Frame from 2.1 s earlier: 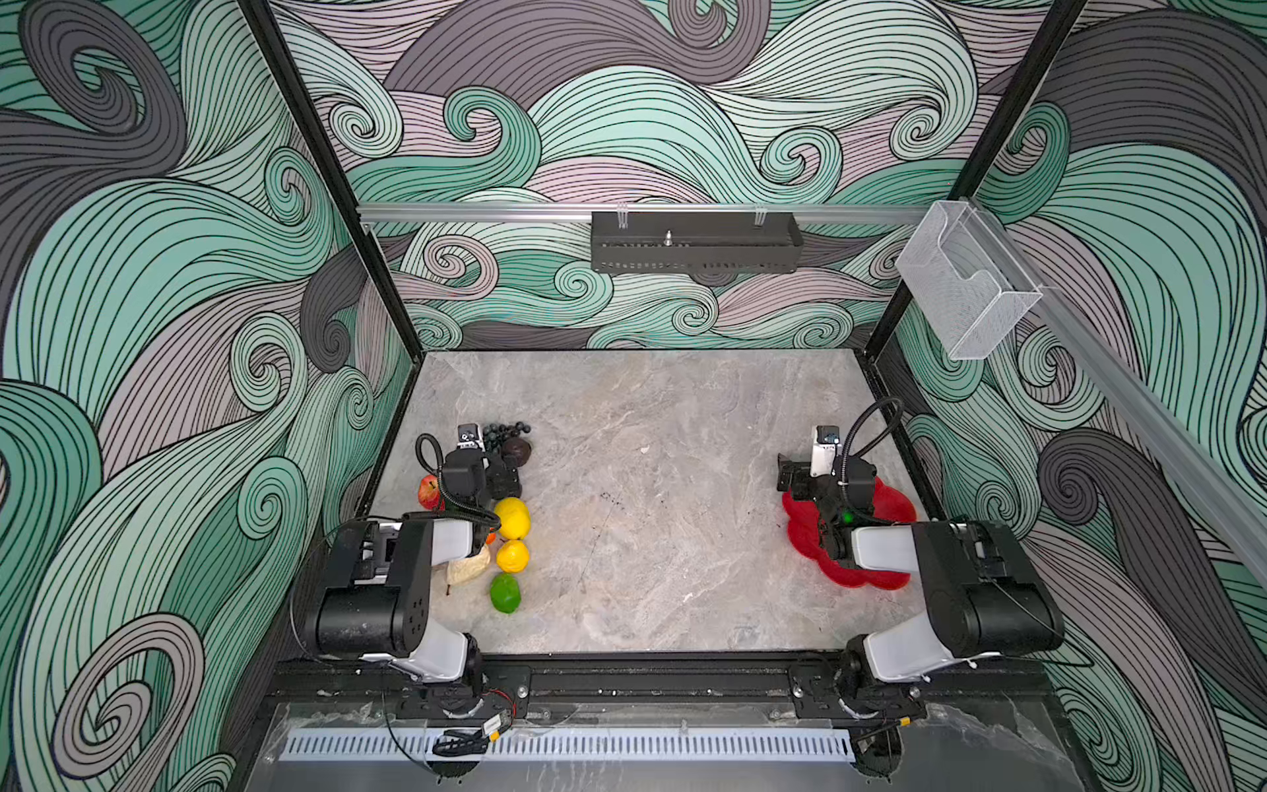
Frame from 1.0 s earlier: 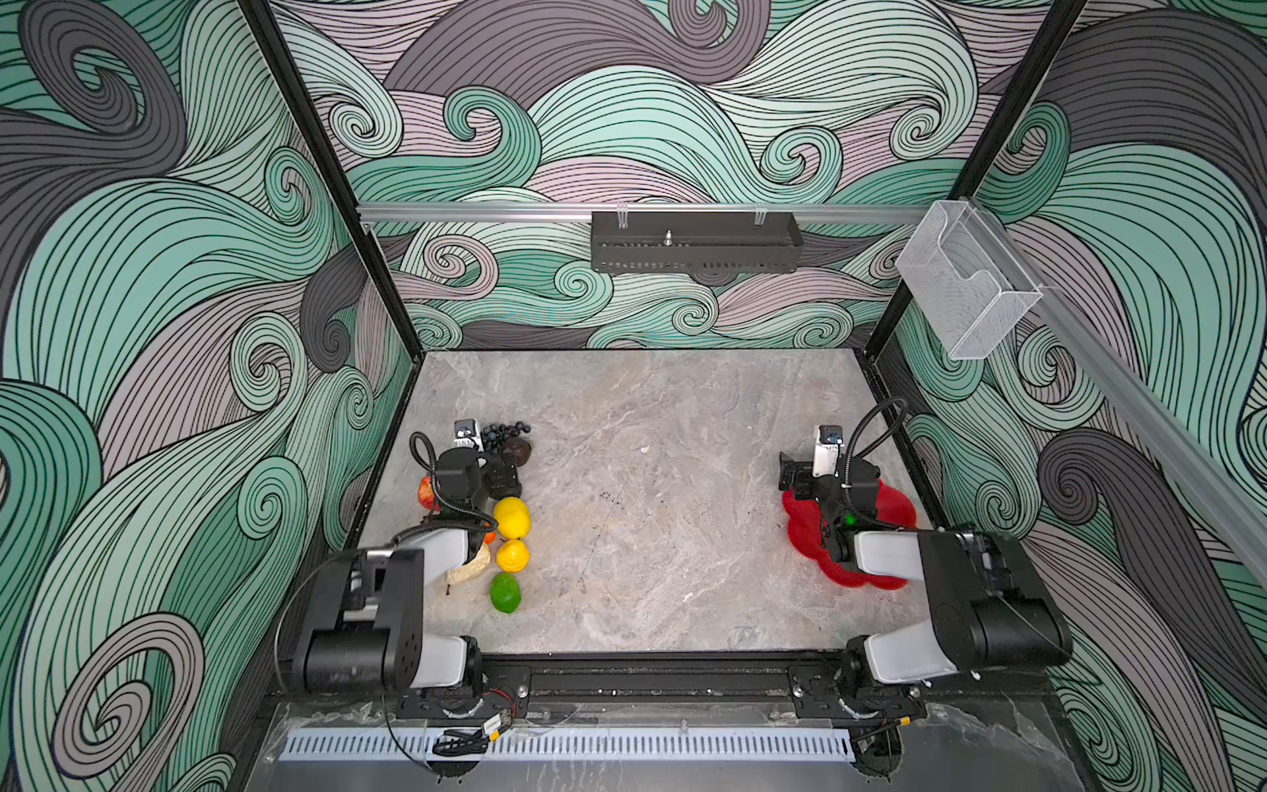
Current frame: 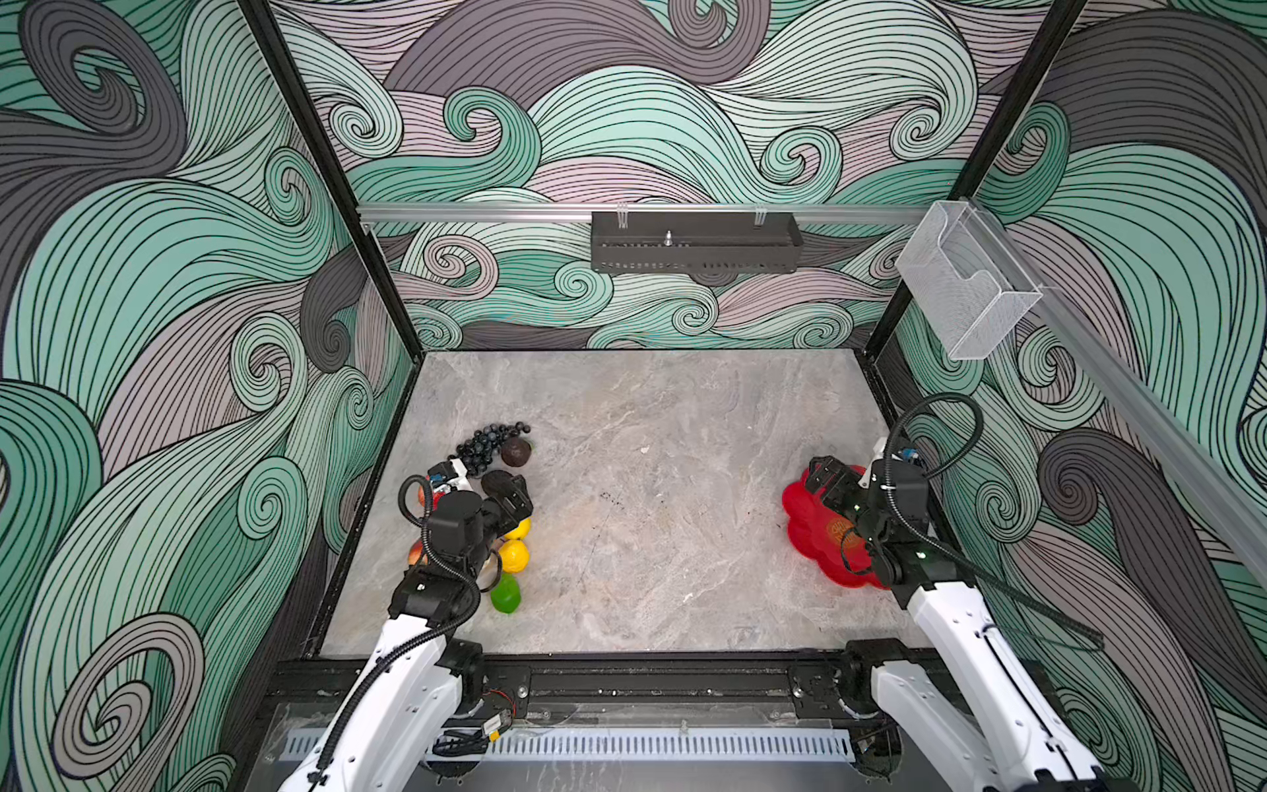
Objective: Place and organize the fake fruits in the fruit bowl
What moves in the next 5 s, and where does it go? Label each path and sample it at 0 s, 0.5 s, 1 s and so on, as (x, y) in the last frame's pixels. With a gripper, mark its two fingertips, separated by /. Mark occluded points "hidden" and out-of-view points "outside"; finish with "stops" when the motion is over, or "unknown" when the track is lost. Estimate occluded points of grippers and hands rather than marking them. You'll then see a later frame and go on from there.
red flower-shaped bowl: (849, 533) (848, 530) (801, 521) (744, 512) (729, 509) (712, 509) (684, 510) (651, 519) stops
robot's left gripper: (483, 502)/(524, 479) (506, 505)/(551, 492) (506, 501)/(551, 488) (511, 507)/(556, 494) (538, 511)/(580, 502) (585, 508)/(625, 509) (577, 511)/(619, 511) (558, 497)/(603, 496) (509, 534)/(562, 523) (426, 515)/(479, 492) (413, 490)/(459, 466)
robot's right gripper: (813, 462)/(856, 488) (774, 504)/(816, 529) (711, 494)/(752, 507) (626, 507)/(667, 505) (757, 456)/(802, 471) (747, 482)/(787, 500) (690, 493)/(729, 502) (684, 487)/(725, 491) (729, 502)/(775, 504) stops

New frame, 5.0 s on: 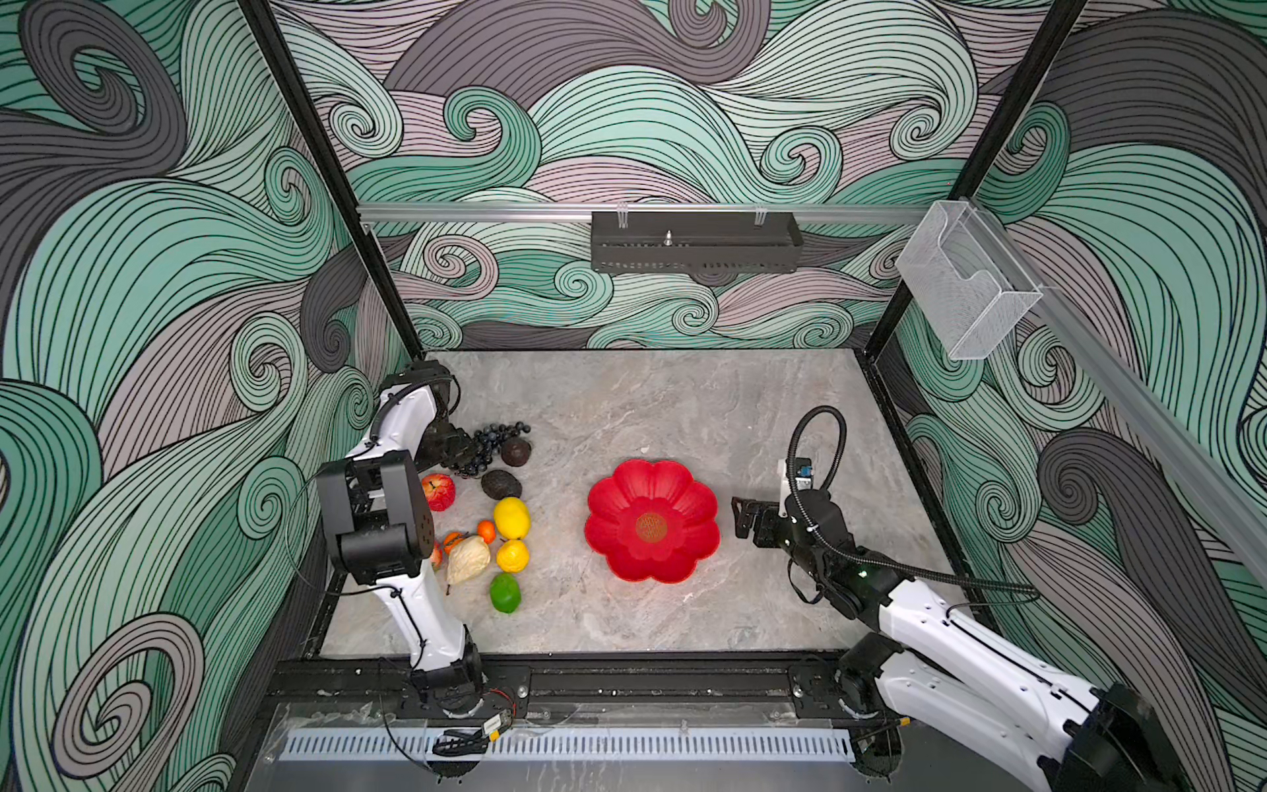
red apple: (436, 491) (436, 491) (436, 491) (451, 478) (528, 457) (616, 466) (635, 492) (645, 507) stops
robot's left gripper: (413, 490)/(459, 466) (415, 500)/(452, 481) (422, 501)/(451, 485) (420, 485)/(449, 467) (524, 439)/(556, 434) (612, 472)/(640, 486) (627, 487)/(652, 508) (636, 498)/(660, 517) (635, 504)/(664, 525) (627, 500)/(669, 528) (542, 475)/(597, 487)
robot's right gripper: (733, 501)/(780, 502) (732, 500)/(780, 500) (733, 501)/(782, 500) (732, 500)/(781, 499) (707, 507)/(748, 499) (685, 523)/(720, 498) (706, 522)/(746, 498) (727, 511)/(771, 495) stops

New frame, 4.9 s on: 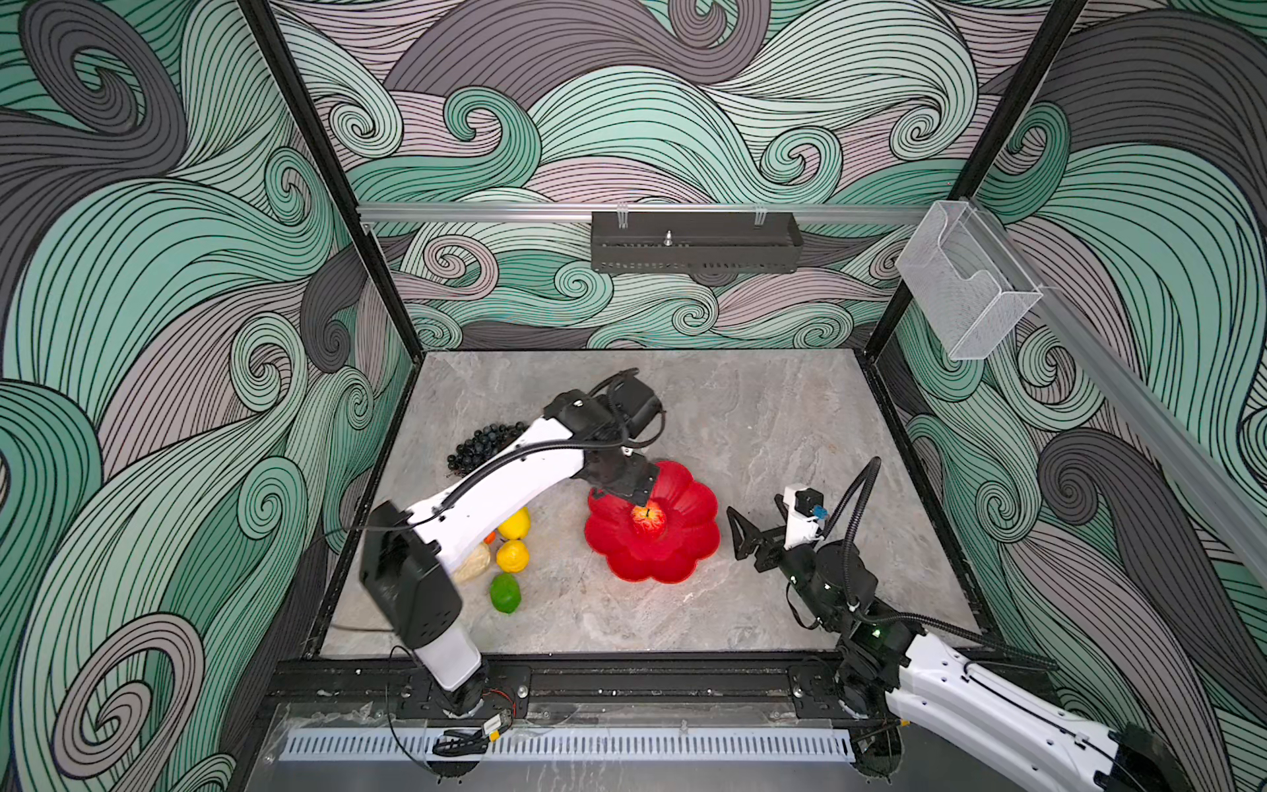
pale cream pear: (467, 560) (467, 560) (467, 560) (470, 560) (474, 559) (477, 558) (481, 556) (486, 557) (490, 555) (499, 529) (591, 476)
robot's left gripper: (589, 474)/(640, 493) (456, 537)/(512, 516) (449, 571)/(492, 538) (459, 563)/(487, 542) (463, 559)/(486, 542) (468, 557)/(489, 540) (470, 555)/(495, 537) (472, 567)/(510, 542) (480, 563)/(509, 543) (478, 534)/(504, 511) (588, 465)/(602, 441)
robot's right gripper: (729, 510)/(774, 497) (731, 511)/(777, 502) (735, 508)/(780, 502) (735, 508)/(780, 503) (735, 509)/(780, 503) (734, 510)/(779, 504) (734, 510)/(779, 504) (735, 509)/(780, 504) (735, 508)/(780, 503) (732, 509)/(776, 503) (682, 510)/(714, 492)

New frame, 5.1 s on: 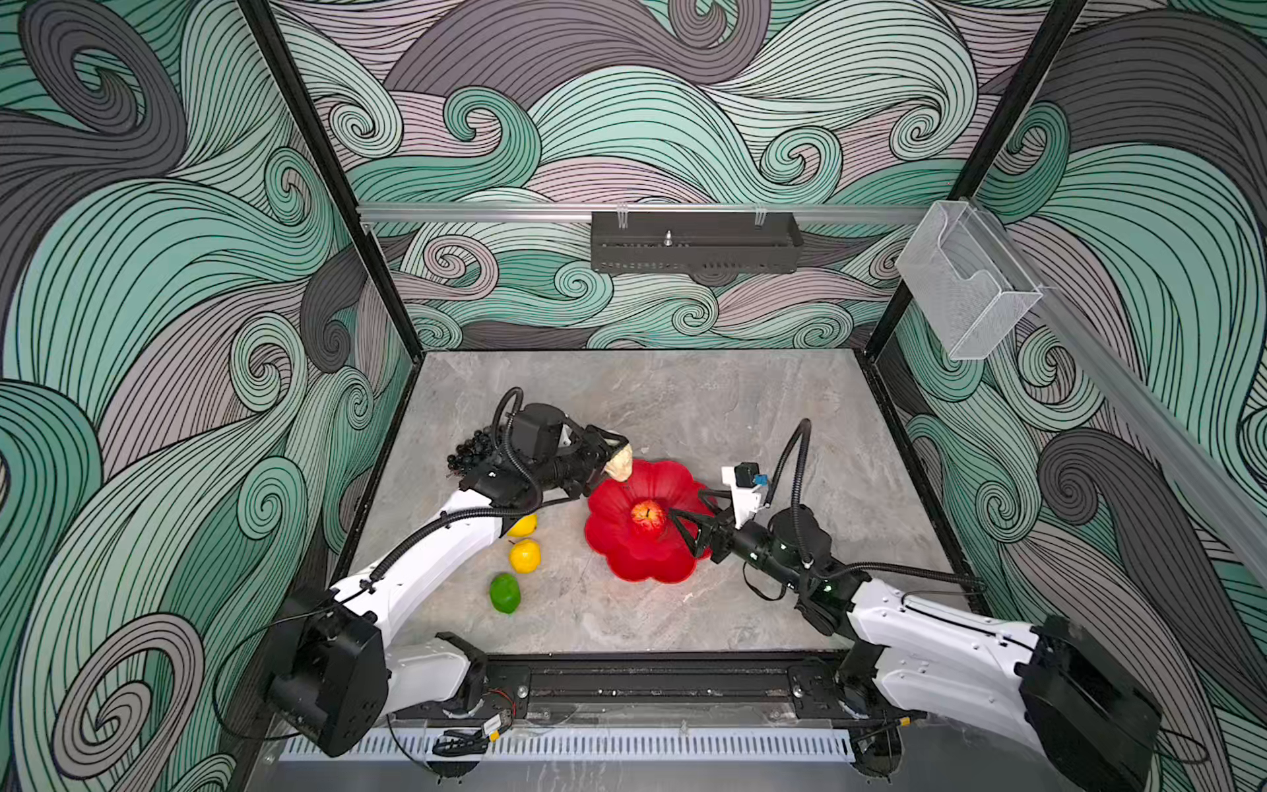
pale cream pear: (616, 461) (629, 470) (638, 478) (644, 487) (650, 496) stops
robot's left gripper: (612, 466)/(626, 442) (629, 477)/(640, 452) (638, 485)/(650, 460) (640, 487)/(653, 463) (608, 478)/(643, 454) (609, 488)/(647, 493) (637, 507)/(668, 515) (633, 507)/(667, 515) (643, 510)/(664, 513) (642, 508)/(663, 511) (632, 503)/(654, 503)
robot's right gripper: (669, 512)/(695, 494) (646, 509)/(660, 496) (645, 511)/(653, 503) (647, 509)/(648, 508) (663, 509)/(664, 508) (683, 526)/(684, 525) (679, 532)/(680, 531) (680, 530)/(681, 529) (682, 528)/(683, 527) (681, 526)/(684, 522) (676, 521)/(695, 502)

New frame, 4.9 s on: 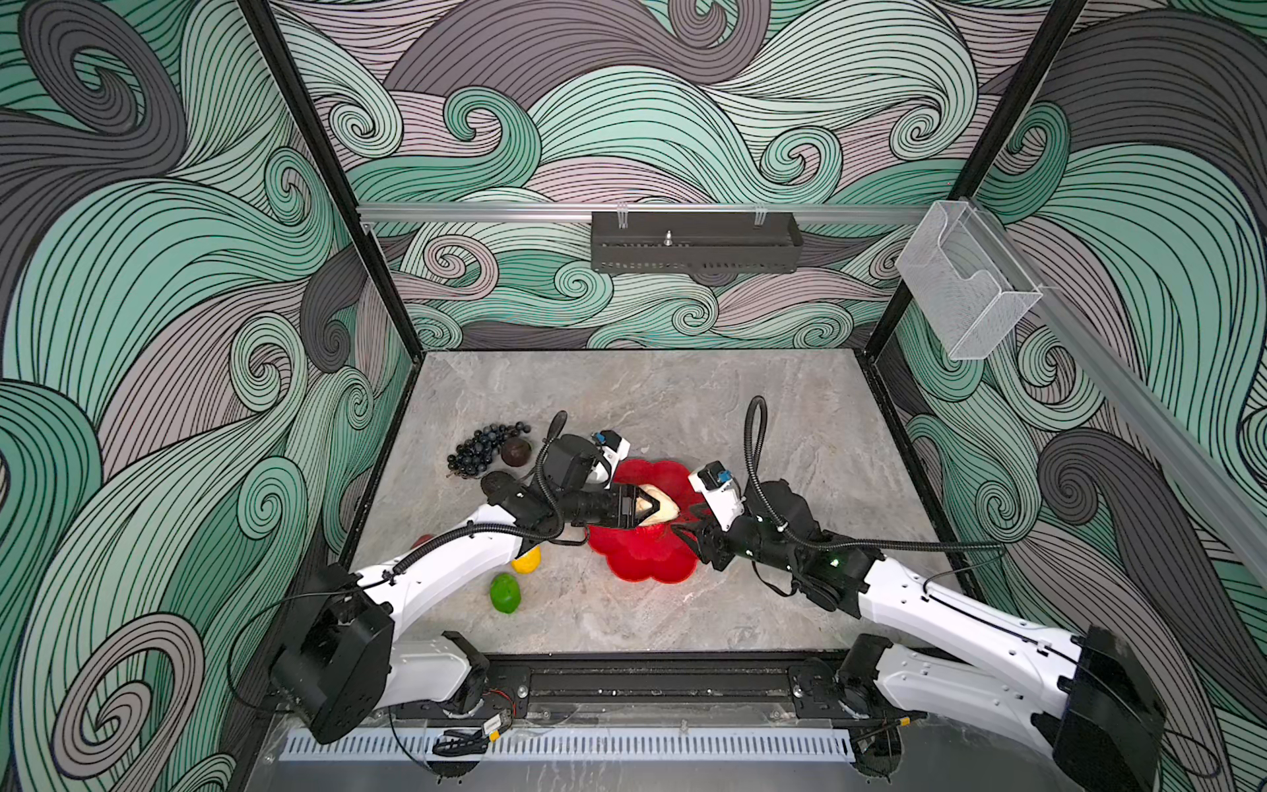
pale cream pear: (655, 505) (647, 496) (648, 493) (649, 493) (649, 493) (655, 502) (675, 519) (688, 536) (671, 531) stops
robot's left gripper: (634, 505)/(656, 507) (630, 500)/(650, 494) (632, 498)/(650, 490) (633, 498)/(651, 490) (633, 499)/(651, 491) (618, 506)/(650, 498) (550, 504)/(595, 502) (535, 504)/(583, 502) stops
robot's right gripper: (673, 526)/(689, 509) (685, 488)/(698, 484) (671, 493)/(676, 493) (676, 494)/(681, 493) (678, 492)/(679, 491) (685, 492)/(686, 491) (699, 511)/(701, 510) (707, 527)/(708, 526) (687, 521)/(688, 520) (681, 513)/(682, 512) (676, 516)/(677, 515)

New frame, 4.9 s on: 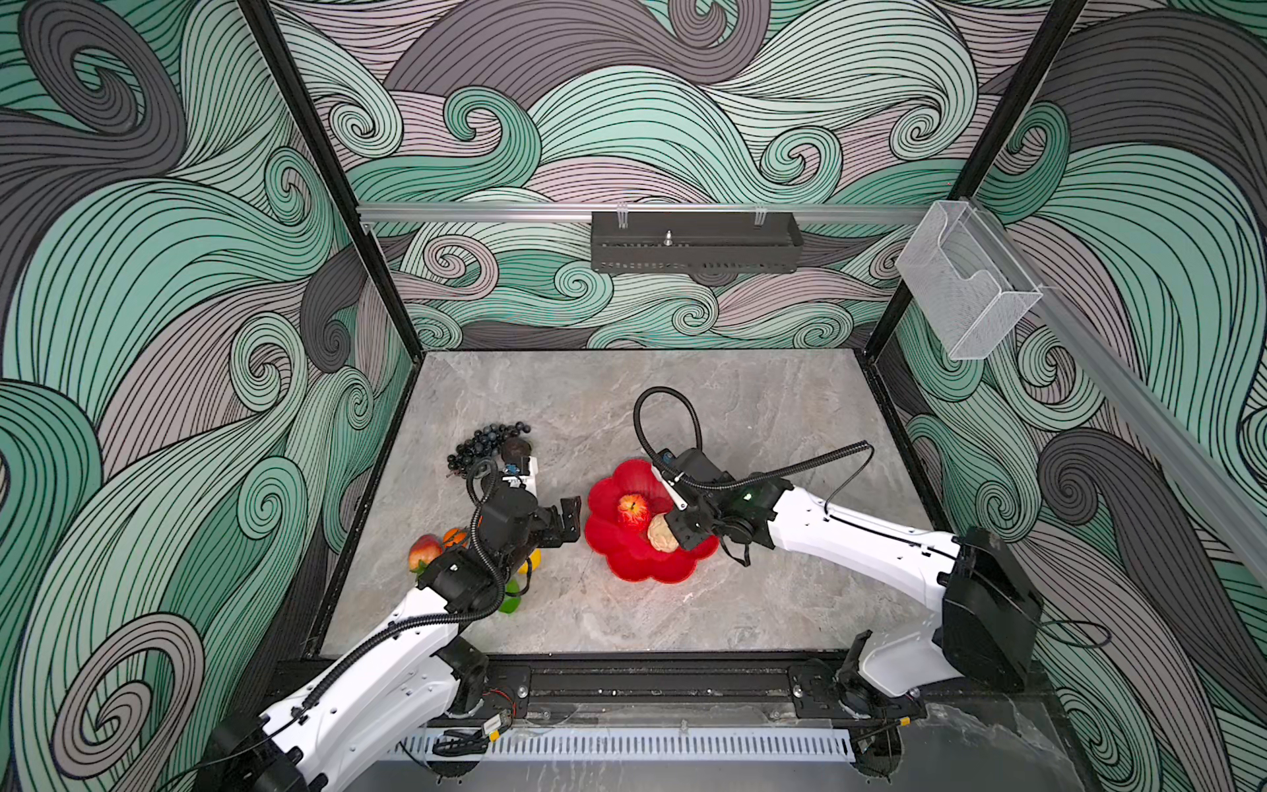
pale cream pear: (665, 533) (665, 535) (664, 536) (654, 538) (641, 541) (633, 543) (630, 539) (624, 537) (632, 531) (634, 522) (632, 516)
robot's left gripper: (531, 503)/(579, 500) (530, 503)/(578, 500) (530, 503)/(578, 500) (530, 504)/(578, 501) (530, 504)/(578, 501) (531, 505)/(579, 503) (531, 506)/(579, 504) (531, 506)/(578, 504) (544, 507)/(590, 505) (592, 512)/(628, 503) (615, 516)/(640, 508)
robot's right gripper: (677, 517)/(678, 516) (666, 519)/(673, 514) (661, 521)/(675, 510) (655, 523)/(672, 509) (652, 522)/(670, 508) (648, 531)/(671, 515) (630, 553)/(655, 535) (627, 551)/(647, 536) (637, 548)/(655, 532) (634, 535)/(650, 520) (627, 535)/(642, 518)

